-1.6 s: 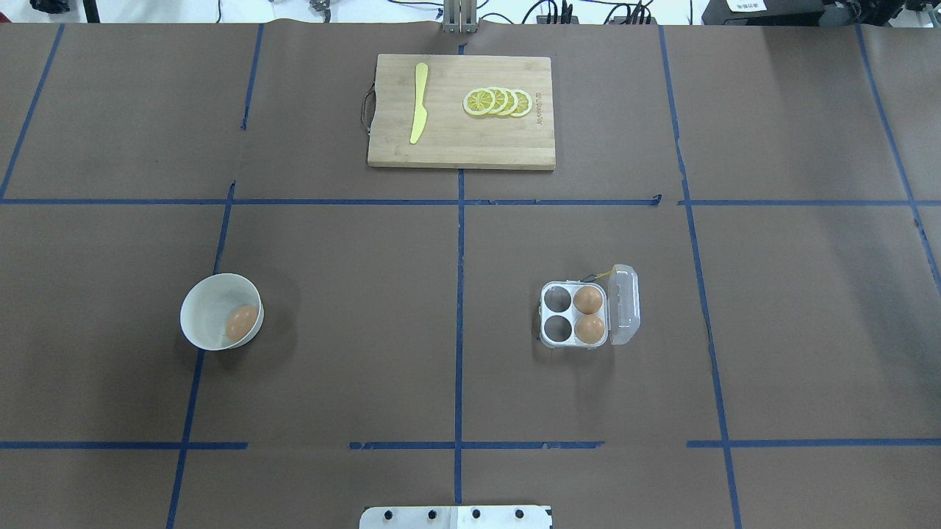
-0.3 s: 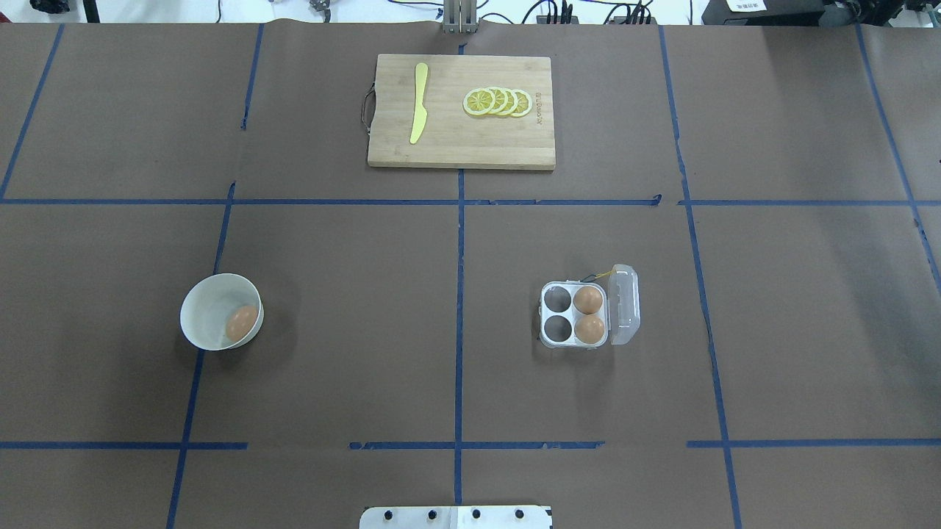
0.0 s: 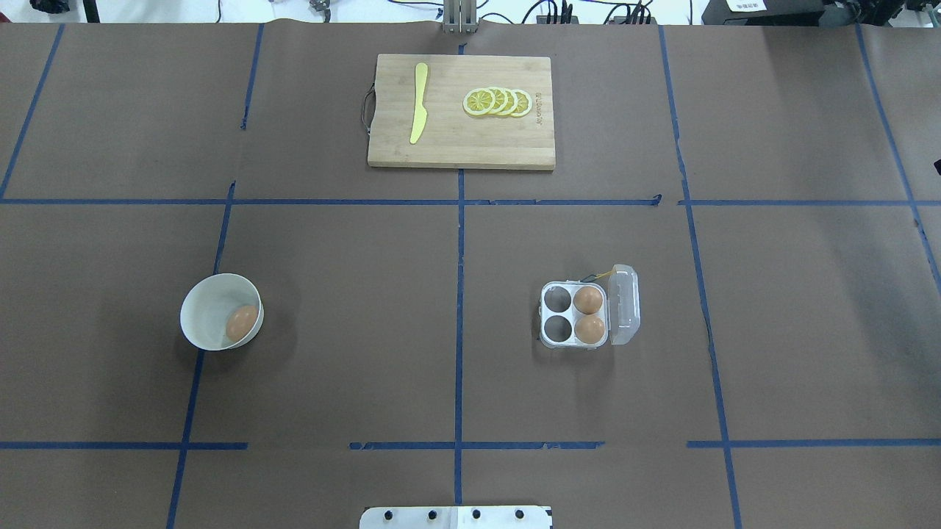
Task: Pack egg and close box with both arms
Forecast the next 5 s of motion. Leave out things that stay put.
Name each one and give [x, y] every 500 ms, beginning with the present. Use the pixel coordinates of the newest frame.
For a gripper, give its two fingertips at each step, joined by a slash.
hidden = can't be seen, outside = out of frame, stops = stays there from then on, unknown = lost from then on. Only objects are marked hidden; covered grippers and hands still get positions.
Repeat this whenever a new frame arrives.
robot's left gripper: outside [100, 244]/[129, 266] [185, 278]/[217, 295] [202, 293]/[234, 309] [209, 302]/[242, 316] [208, 295]/[241, 308] [212, 303]/[246, 315] [215, 307]/[247, 319] [217, 311]/[249, 323] stops
robot's right gripper: outside [938, 173]/outside [927, 182]/outside [925, 186]/outside [925, 187]/outside stops

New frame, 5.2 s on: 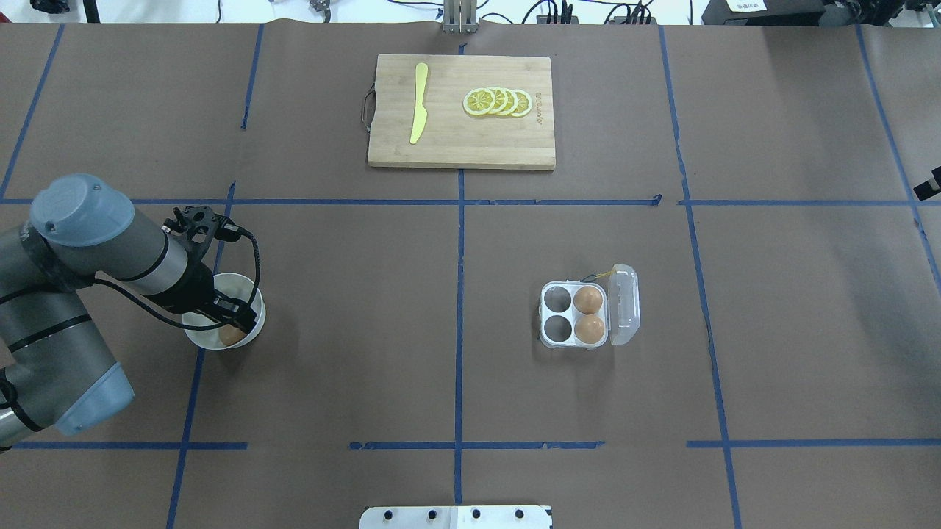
brown egg: [232, 331] [230, 331] [227, 331] [234, 311] [293, 285] [427, 299] [526, 308] [538, 304] [551, 301] [560, 298] [559, 297]
robot's left gripper: [221, 317]/[252, 328] [225, 319]/[248, 328] [224, 320]/[247, 328] [217, 298]/[243, 306] [278, 267]/[306, 273] [427, 297]/[455, 293] [526, 305]/[553, 294] [551, 304]/[578, 291] [552, 302]/[578, 290] [546, 303]/[579, 289] [533, 295]/[573, 279]

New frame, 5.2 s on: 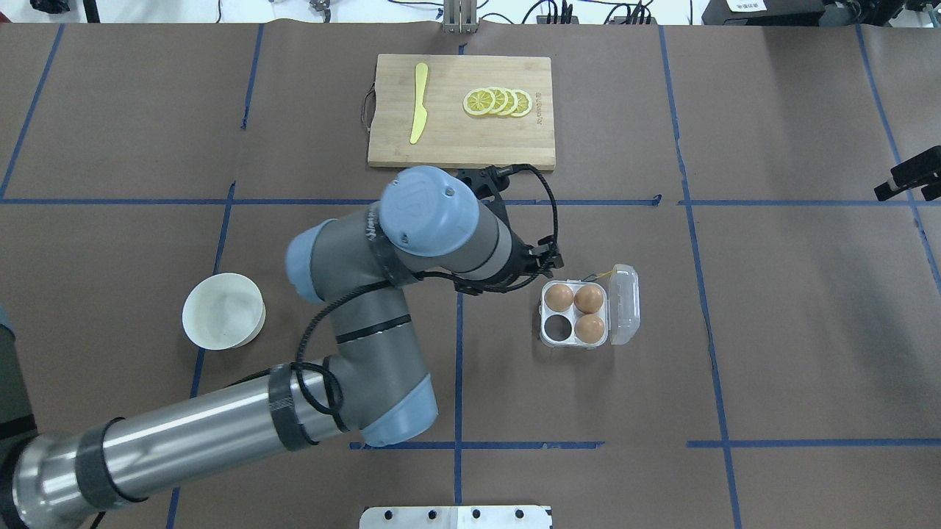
robot's left gripper: [505, 286]/[547, 273] [381, 237]/[426, 234] [287, 184]/[331, 189] [211, 159]/[256, 169] [90, 166]/[134, 182] outside outside outside outside outside outside
robot's right gripper: [883, 195]/[928, 194] [734, 222]/[783, 228] [559, 277]/[611, 289] [505, 257]/[562, 273] [635, 216]/[693, 234] [831, 160]/[887, 167] outside outside outside outside outside

